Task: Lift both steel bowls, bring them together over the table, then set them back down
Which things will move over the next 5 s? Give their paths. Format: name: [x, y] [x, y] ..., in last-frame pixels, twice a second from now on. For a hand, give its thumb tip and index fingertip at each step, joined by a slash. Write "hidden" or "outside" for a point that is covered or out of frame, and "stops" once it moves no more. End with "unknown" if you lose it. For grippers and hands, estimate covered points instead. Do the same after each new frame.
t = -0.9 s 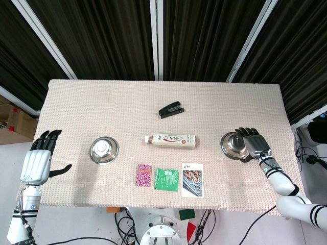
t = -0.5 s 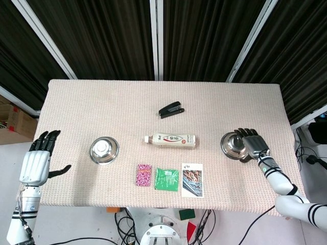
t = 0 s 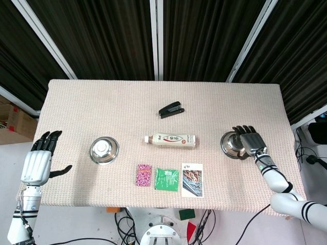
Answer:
steel bowl: [104, 151] [104, 151] [104, 151] [104, 151] [104, 151] [104, 150] [107, 135] [120, 117] [143, 110] [150, 109] [149, 110]
steel bowl: [235, 145] [235, 139] [243, 121] [251, 101] [250, 100] [250, 101] [242, 102] [210, 110] [178, 109] [162, 107] [160, 109]
left robot hand: [72, 166]/[62, 131] [72, 166]/[62, 131] [80, 165]/[74, 130] [100, 164]/[101, 130] [104, 162]/[113, 131] [104, 161]/[112, 137] [111, 149]/[109, 123] [127, 132]/[122, 102] [148, 127]/[143, 95] [155, 125]/[150, 93] [155, 127]/[149, 94]
right robot hand: [238, 155]/[232, 128] [238, 150]/[236, 127] [240, 135]/[248, 111] [245, 115]/[260, 97] [244, 114]/[260, 96] [244, 115]/[259, 97] [238, 117]/[252, 98] [210, 124]/[219, 105] [180, 123]/[187, 105] [165, 121]/[172, 104] [163, 123]/[170, 105]

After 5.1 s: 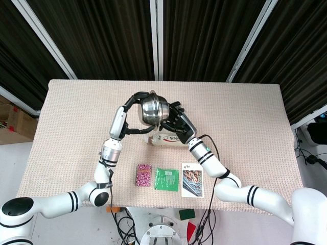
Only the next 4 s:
steel bowl: [149, 110] [143, 108] [142, 109] [141, 110] [116, 112] [88, 126] [87, 139] [93, 142] [93, 142]
steel bowl: [160, 109] [167, 108] [165, 109] [168, 107] [194, 114] [235, 137] [248, 150] [245, 149] [245, 149]
left robot hand: [154, 127]/[149, 94] [148, 125]/[142, 92] [147, 125]/[141, 92] [146, 126]/[140, 94] [122, 128]/[114, 97] [93, 140]/[88, 113] [88, 151]/[90, 123] [88, 151]/[87, 118] [85, 146]/[74, 113]
right robot hand: [162, 124]/[170, 105] [170, 122]/[177, 104] [168, 124]/[176, 104] [171, 123]/[178, 102] [196, 128]/[202, 107] [235, 149]/[242, 127] [251, 164]/[259, 139] [250, 164]/[262, 133] [252, 162]/[267, 130]

